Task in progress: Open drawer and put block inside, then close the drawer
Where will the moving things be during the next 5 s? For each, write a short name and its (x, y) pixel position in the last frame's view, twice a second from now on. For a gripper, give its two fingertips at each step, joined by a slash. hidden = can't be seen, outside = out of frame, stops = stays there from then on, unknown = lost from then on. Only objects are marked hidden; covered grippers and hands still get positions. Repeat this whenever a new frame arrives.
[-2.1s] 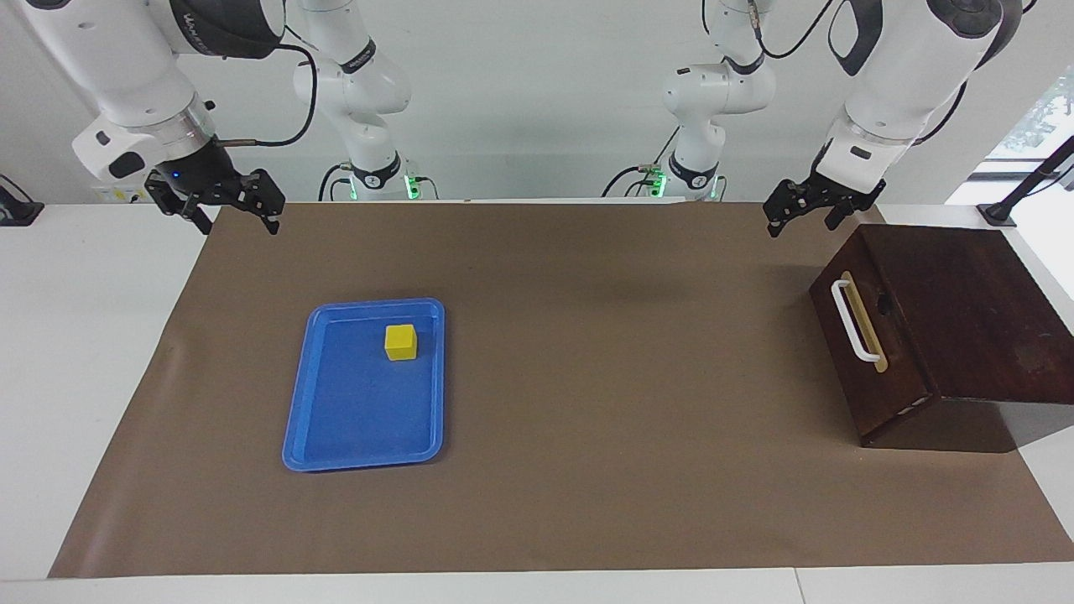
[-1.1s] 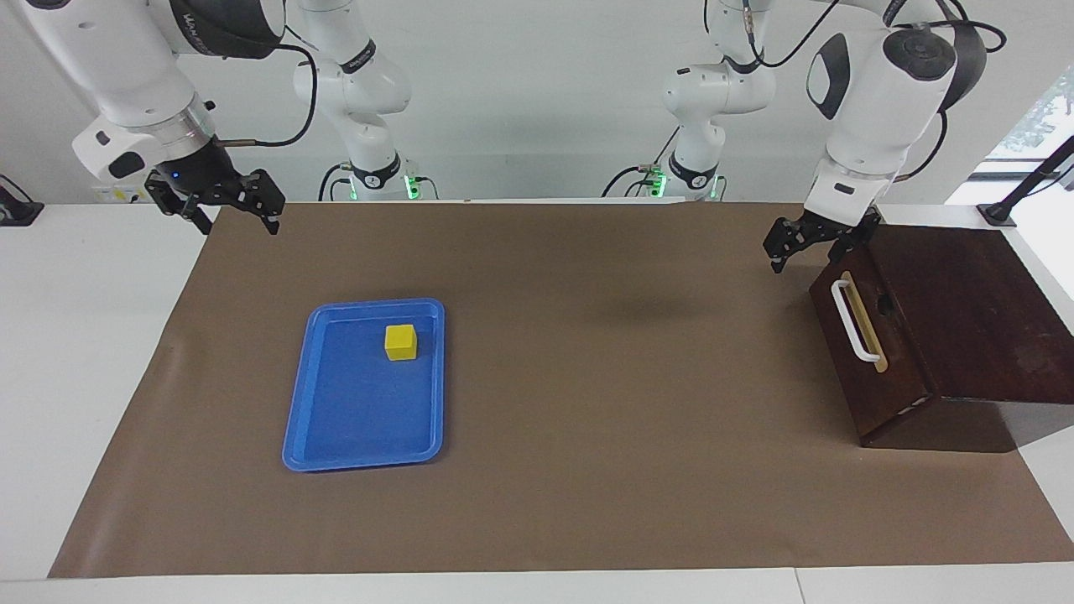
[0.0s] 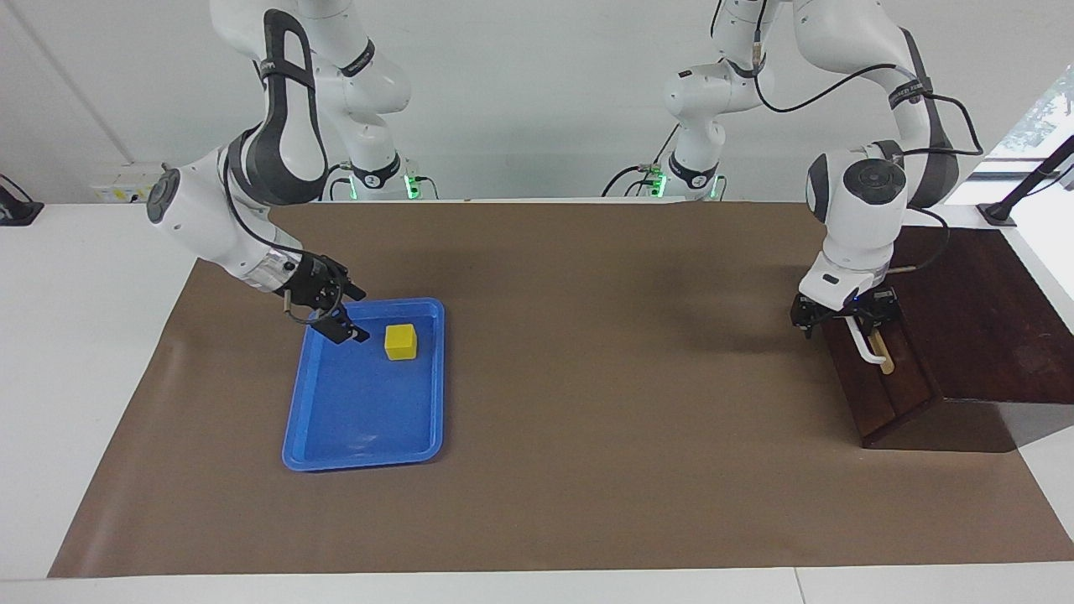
yellow block: (401, 342) (401, 342) (401, 342) (401, 342) (401, 342) (401, 343) (404, 346) (446, 337) (520, 319) (562, 309) (561, 310)
wooden drawer with white handle: (931, 327) (920, 327) (870, 327) (856, 327) stops
robot's left gripper: (811, 335)/(866, 331) (793, 339)/(847, 336) (729, 339)/(780, 333) (724, 332)/(775, 325) (698, 271)/(741, 249) (645, 258)/(658, 218) (649, 291)/(648, 250) (646, 309)/(639, 268) (623, 324)/(615, 284) (585, 320)/(577, 282) (583, 327)/(570, 290)
robot's right gripper: (361, 299)/(365, 336) (392, 323)/(391, 364) (399, 325)/(399, 366) (398, 324)/(399, 365) (395, 324)/(397, 364) (398, 328)/(399, 361) (399, 335)/(400, 358) (435, 329)/(438, 353) (527, 305)/(532, 329) (556, 298)/(559, 323) (557, 298)/(560, 323)

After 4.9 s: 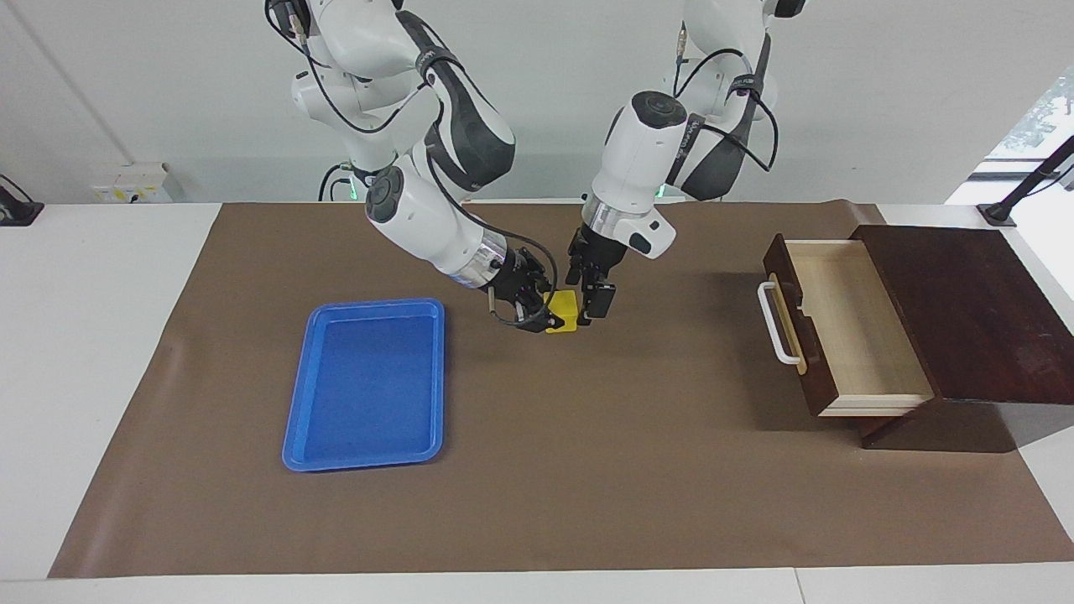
yellow block: (561, 310) (562, 310) (562, 310) (562, 310) (566, 318) (627, 310) (753, 294) (826, 300) (838, 308) (820, 310) (832, 310)
robot's left gripper: (583, 323)/(572, 286) (581, 333)/(567, 296) (575, 329)/(566, 304) (575, 329)/(566, 305) (573, 327)/(566, 305) (625, 327)/(618, 303) (805, 289)/(793, 264) (881, 298)/(872, 274) (854, 316)/(849, 292) (777, 317)/(780, 275) (792, 334)/(794, 292)
robot's right gripper: (556, 298)/(559, 324) (557, 298)/(560, 324) (556, 298)/(559, 324) (556, 299)/(559, 324) (553, 291)/(556, 330) (550, 288)/(553, 333) (516, 291)/(516, 339) (424, 274)/(421, 326) (336, 248)/(348, 293) (243, 231)/(284, 255) (196, 228)/(258, 230)

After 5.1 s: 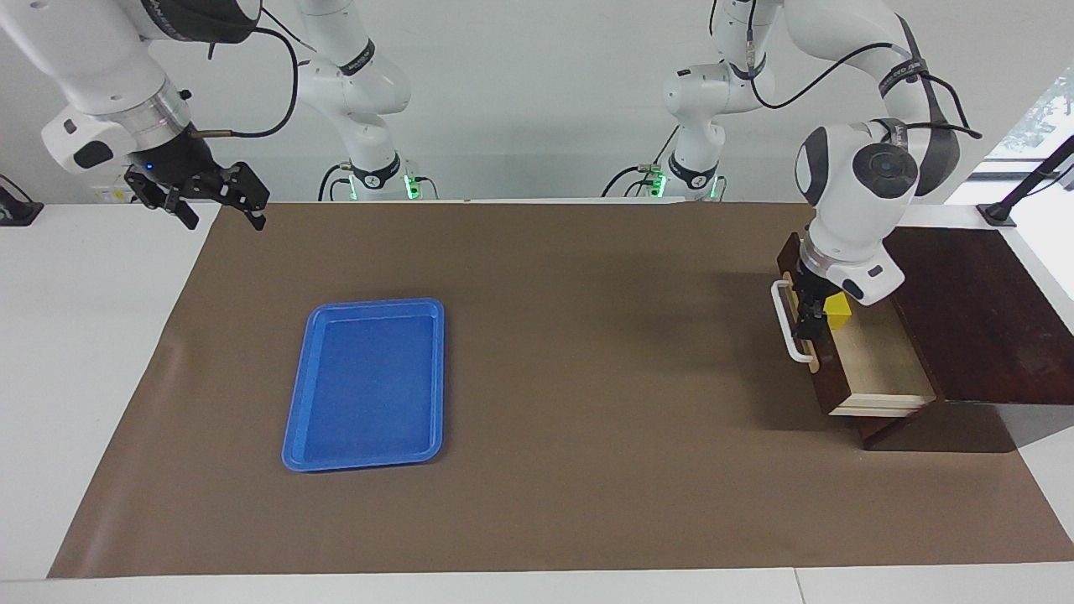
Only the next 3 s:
wooden drawer with white handle: (868, 327) (913, 327) (927, 327) stops
robot's left gripper: (800, 335)/(800, 292) (875, 335)/(868, 294) (813, 315)/(830, 277) (773, 255)/(815, 235) (754, 262)/(804, 252) (772, 255)/(825, 249) (782, 250)/(835, 245)
robot's right gripper: (197, 224)/(259, 225) (216, 220)/(276, 221) (228, 246)/(286, 246) (221, 242)/(279, 243) stops

